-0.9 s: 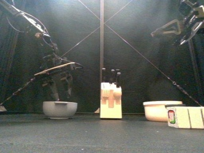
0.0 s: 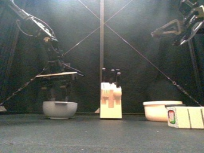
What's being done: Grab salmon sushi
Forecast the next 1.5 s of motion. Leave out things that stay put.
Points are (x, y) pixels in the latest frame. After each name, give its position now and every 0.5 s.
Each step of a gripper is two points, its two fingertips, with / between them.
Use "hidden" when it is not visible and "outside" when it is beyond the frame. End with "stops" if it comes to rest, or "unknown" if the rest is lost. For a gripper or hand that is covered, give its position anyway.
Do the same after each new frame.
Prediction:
left gripper: (53, 107)/(66, 106) (54, 111)/(66, 110) (54, 113)/(64, 113) (55, 113)/(63, 113)

